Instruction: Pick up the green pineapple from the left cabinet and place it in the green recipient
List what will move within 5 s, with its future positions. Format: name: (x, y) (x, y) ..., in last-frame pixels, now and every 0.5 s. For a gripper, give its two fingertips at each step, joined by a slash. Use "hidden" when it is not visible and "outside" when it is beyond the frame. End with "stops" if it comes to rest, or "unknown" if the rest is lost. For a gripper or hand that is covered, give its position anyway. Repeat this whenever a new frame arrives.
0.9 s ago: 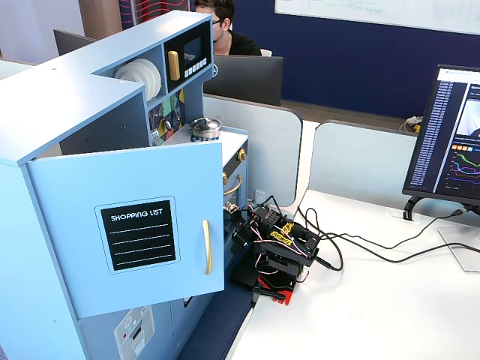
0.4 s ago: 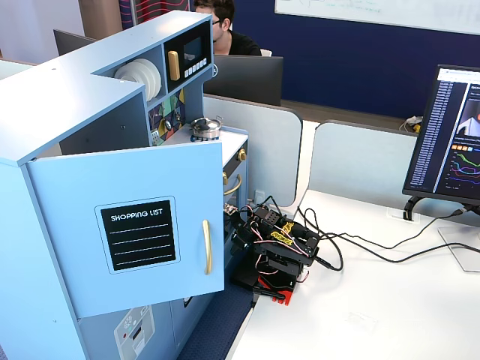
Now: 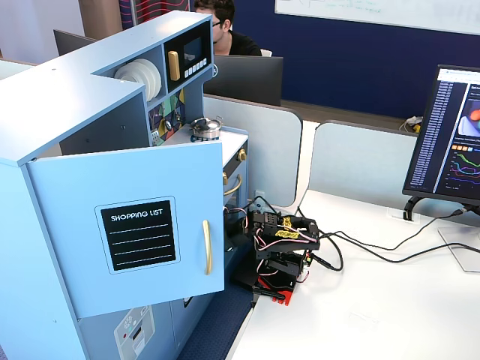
black robot gripper: (191, 249)/(192, 241) (185, 249)/(185, 234) (173, 246)/(173, 227) (163, 249)/(163, 228) (153, 250)/(153, 230) (142, 250)/(143, 232) (138, 248)/(139, 235) (139, 244)/(139, 233) (149, 231)/(150, 221) (159, 211)/(160, 202) (158, 188)/(161, 180)

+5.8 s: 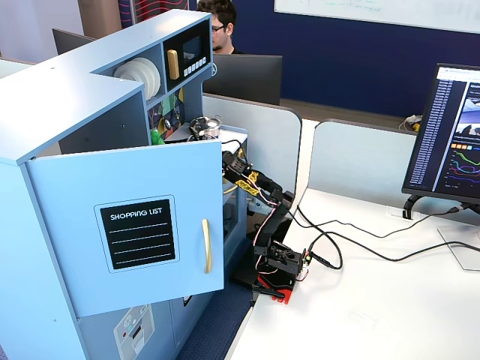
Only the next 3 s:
black robot gripper: (157, 151)/(162, 145) (150, 153)/(157, 146) (149, 154)/(160, 145) (162, 157)/(174, 146) (188, 181)/(196, 174) (200, 212)/(204, 207) (204, 233)/(206, 229)

